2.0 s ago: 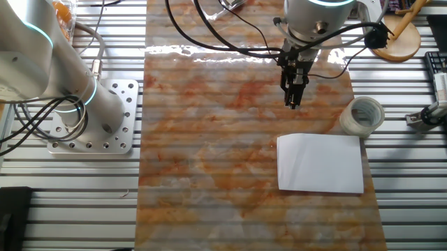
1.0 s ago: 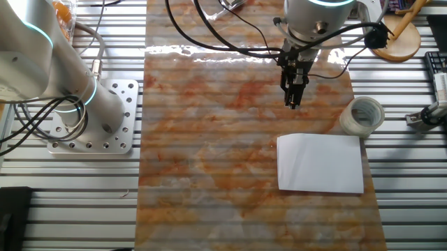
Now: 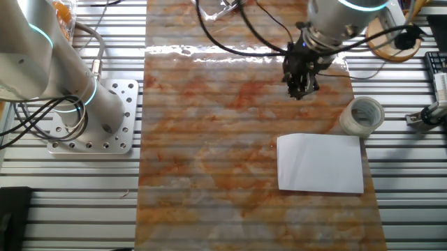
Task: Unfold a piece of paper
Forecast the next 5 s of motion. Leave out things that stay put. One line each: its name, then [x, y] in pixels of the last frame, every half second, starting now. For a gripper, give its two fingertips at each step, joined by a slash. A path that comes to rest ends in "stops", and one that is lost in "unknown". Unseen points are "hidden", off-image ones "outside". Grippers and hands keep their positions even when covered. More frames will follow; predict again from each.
gripper: [285, 80]/[290, 99] [292, 99]/[292, 99] [298, 107]/[298, 107] [307, 111]/[307, 111] [308, 116]/[308, 116] [309, 120]/[309, 120] [309, 126]/[309, 126] stops

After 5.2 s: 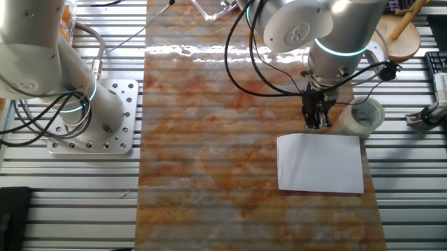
white paper sheet: [320, 163] [320, 163] [320, 163] [320, 163] [320, 163] [320, 164] [322, 166] [323, 169] [325, 172] stops
gripper: [308, 128]/[308, 128] [308, 128]/[308, 128] [309, 130]/[309, 130] [309, 131]/[309, 131] [308, 132]/[308, 132] [309, 134]/[309, 134] [309, 138]/[309, 138] [309, 138]/[309, 138] [308, 144]/[308, 144] [306, 150]/[306, 150] [307, 154]/[307, 154]

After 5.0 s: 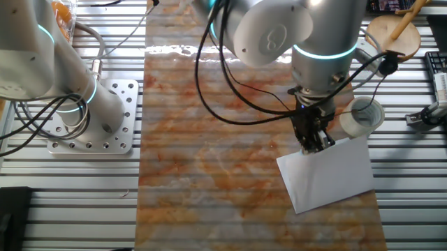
white paper sheet: [327, 174] [328, 175] [328, 175] [328, 175] [328, 175] [327, 175] [327, 175] [327, 175] [327, 176] [327, 176] [333, 183]
gripper: [307, 154]/[307, 154] [311, 161]/[311, 161] [313, 163]/[313, 163] [313, 164]/[313, 164] [313, 163]/[313, 163] [312, 163]/[312, 163] [312, 159]/[312, 159] [319, 173]/[319, 173] [324, 183]/[324, 183] [323, 200]/[323, 200] [328, 222]/[328, 222]

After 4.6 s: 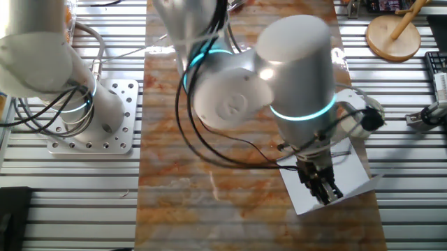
white paper sheet: [327, 176] [335, 185] [329, 177] stops
gripper: [325, 203]/[325, 203] [328, 225]/[328, 225] [319, 183]/[319, 183] [344, 170]/[344, 170] [301, 179]/[301, 179] [328, 187]/[328, 187] [331, 192]/[331, 192] [330, 204]/[330, 204] [329, 196]/[329, 196] [330, 181]/[330, 181] [322, 180]/[322, 180]

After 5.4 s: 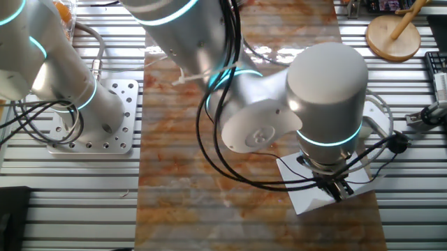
white paper sheet: [328, 176] [329, 178] [328, 177] [327, 176] [327, 176] [328, 177] [328, 177] [329, 177] [329, 178] [332, 182] [337, 191]
gripper: [328, 190]/[328, 190] [332, 198]/[332, 198] [327, 189]/[327, 189] [328, 191]/[328, 191] [329, 191]/[329, 191] [328, 191]/[328, 191] [328, 190]/[328, 190] [328, 190]/[328, 190] [331, 192]/[331, 192] [343, 199]/[343, 199] [349, 212]/[349, 212]

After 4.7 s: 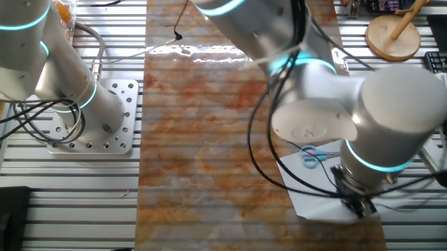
white paper sheet: [332, 183] [339, 197] [342, 201] stops
gripper: [346, 203]/[346, 203] [349, 214]/[349, 214] [349, 220]/[349, 220] [349, 223]/[349, 223] [348, 225]/[348, 225] [348, 226]/[348, 226] [348, 228]/[348, 228] [340, 234]/[340, 234] [334, 238]/[334, 238] [331, 245]/[331, 245] [328, 250]/[328, 250]

